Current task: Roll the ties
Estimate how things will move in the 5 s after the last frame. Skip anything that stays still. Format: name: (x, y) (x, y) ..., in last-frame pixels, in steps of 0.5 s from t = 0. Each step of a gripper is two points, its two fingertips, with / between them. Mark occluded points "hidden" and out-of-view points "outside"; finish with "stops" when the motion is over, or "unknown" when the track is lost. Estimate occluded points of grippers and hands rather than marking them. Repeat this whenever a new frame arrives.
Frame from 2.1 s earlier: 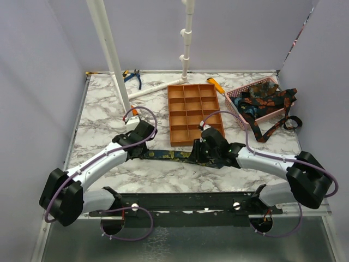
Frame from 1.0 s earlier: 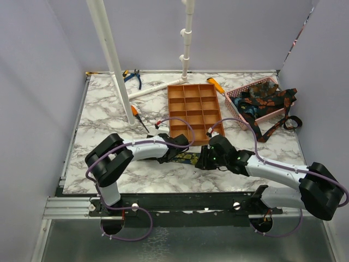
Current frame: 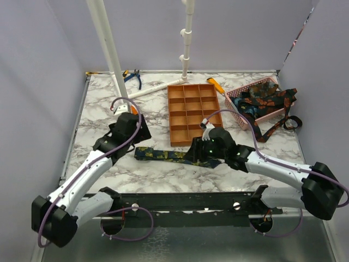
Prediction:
dark blue tie with yellow flowers: (178, 157) (178, 157) (178, 157) (178, 157) (179, 157) (182, 156) (182, 156) (183, 156) (184, 156) stops
robot's left gripper: (130, 137)/(149, 131) (133, 137)/(148, 132) (130, 138)/(145, 131) (129, 144)/(143, 135) (131, 149)/(145, 140) (131, 149)/(145, 141) (131, 149)/(145, 141) (134, 150)/(147, 141) (140, 153)/(153, 145) (148, 151)/(157, 147) (153, 151)/(157, 148)
robot's right gripper: (183, 158)/(190, 156) (162, 144)/(168, 143) (148, 152)/(154, 150) (151, 153)/(155, 152) (160, 156)/(163, 156) (158, 153)/(162, 152) (153, 153)/(156, 153) (158, 153)/(161, 153) (160, 153)/(163, 153) stops

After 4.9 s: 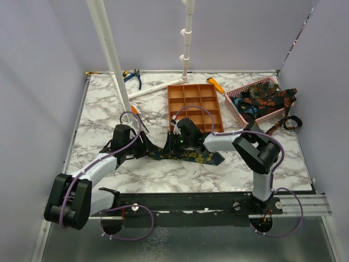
dark blue tie with yellow flowers: (186, 156) (188, 157) (182, 155) (171, 154) (172, 155) (175, 155) (178, 155) stops
robot's left gripper: (152, 151)/(158, 148) (155, 150)/(157, 149) (151, 148)/(155, 147) (142, 147)/(145, 147) (147, 151)/(150, 152) (145, 150)/(161, 155) (150, 146)/(169, 149) (128, 139)/(145, 132) (133, 147)/(147, 141) (141, 148)/(154, 143) (150, 155)/(151, 154)
robot's right gripper: (162, 154)/(165, 154) (163, 154)/(168, 154) (185, 163)/(190, 162) (193, 168)/(198, 168) (196, 170)/(202, 169) (197, 170)/(203, 170) (193, 165)/(199, 164) (161, 152)/(166, 152) (161, 156)/(164, 155) (166, 153)/(170, 153) (160, 136)/(165, 135)

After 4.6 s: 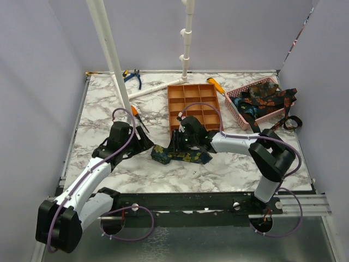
robot's left gripper: (142, 148)/(153, 143) (153, 159)/(154, 158) (156, 170)/(156, 170) (161, 164)/(161, 164) (164, 161)/(164, 161) (164, 162)/(164, 162) (161, 163)/(162, 162) (151, 137)/(161, 134) (140, 144)/(156, 140) (149, 150)/(163, 146) (154, 152)/(166, 149)
robot's right gripper: (166, 152)/(171, 152) (157, 133)/(162, 132) (159, 141)/(163, 139) (158, 144)/(163, 143) (159, 149)/(163, 148) (157, 149)/(164, 148) (167, 132)/(175, 130) (169, 154)/(174, 153) (170, 157)/(174, 157) (171, 157)/(175, 157) (173, 157)/(176, 158)

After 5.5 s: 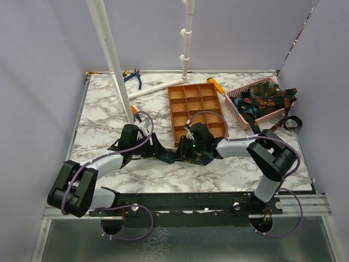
dark blue tie with yellow flowers: (184, 157) (186, 158) (185, 158) (181, 155) (178, 154) (174, 153) (178, 154) (181, 156) (174, 157) stops
robot's left gripper: (160, 153)/(167, 151) (166, 153)/(169, 153) (164, 155)/(167, 155) (159, 153)/(162, 152) (156, 151)/(159, 150) (150, 145)/(154, 145) (155, 146)/(160, 146) (165, 148)/(169, 149) (155, 146)/(158, 148) (154, 148)/(157, 149) (157, 150)/(168, 155)
robot's right gripper: (173, 159)/(176, 159) (173, 159)/(176, 159) (178, 156)/(182, 156) (186, 160)/(189, 160) (186, 161)/(188, 161) (191, 165)/(193, 165) (199, 172)/(201, 172) (202, 173)/(204, 173) (202, 172)/(205, 172) (204, 172)/(207, 172) (206, 172)/(208, 172)

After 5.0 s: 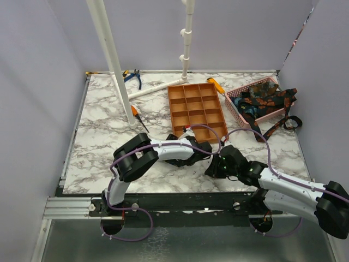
robot's left gripper: (157, 150)/(168, 155) (161, 146)/(178, 152) (135, 130)/(153, 126) (136, 145)/(150, 141) (142, 147)/(155, 143) (144, 147)/(158, 143) (138, 144)/(151, 138) (142, 147)/(153, 140) (157, 148)/(170, 148) (154, 158)/(161, 157) (155, 165)/(156, 164)
robot's right gripper: (206, 172)/(208, 172) (206, 172)/(209, 172) (180, 155)/(183, 154) (157, 150)/(160, 150) (172, 158)/(175, 158) (178, 158)/(181, 158) (178, 149)/(182, 148) (166, 137)/(176, 134) (159, 116)/(168, 114) (160, 129)/(167, 127) (158, 136)/(164, 134)

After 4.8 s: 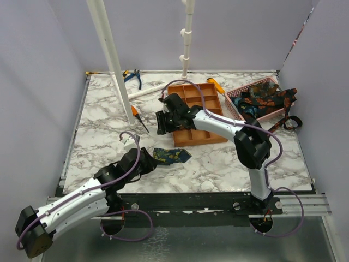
dark blue tie with yellow flowers: (171, 156) (171, 156) (172, 156) (173, 156) (174, 157) (174, 157) (174, 157) (175, 158) stops
robot's left gripper: (154, 162)/(157, 161) (157, 169)/(157, 169) (163, 168)/(163, 168) (165, 164)/(165, 164) (164, 162)/(164, 162) (157, 157)/(158, 157) (141, 144)/(154, 140) (150, 151)/(166, 150) (156, 150)/(170, 150) (163, 155)/(174, 154) (169, 155)/(172, 154)
robot's right gripper: (158, 133)/(165, 131) (158, 140)/(164, 138) (159, 146)/(165, 144) (159, 150)/(164, 148) (164, 146)/(170, 144) (169, 139)/(175, 137) (166, 153)/(170, 152) (173, 157)/(177, 156) (176, 157)/(180, 157) stops

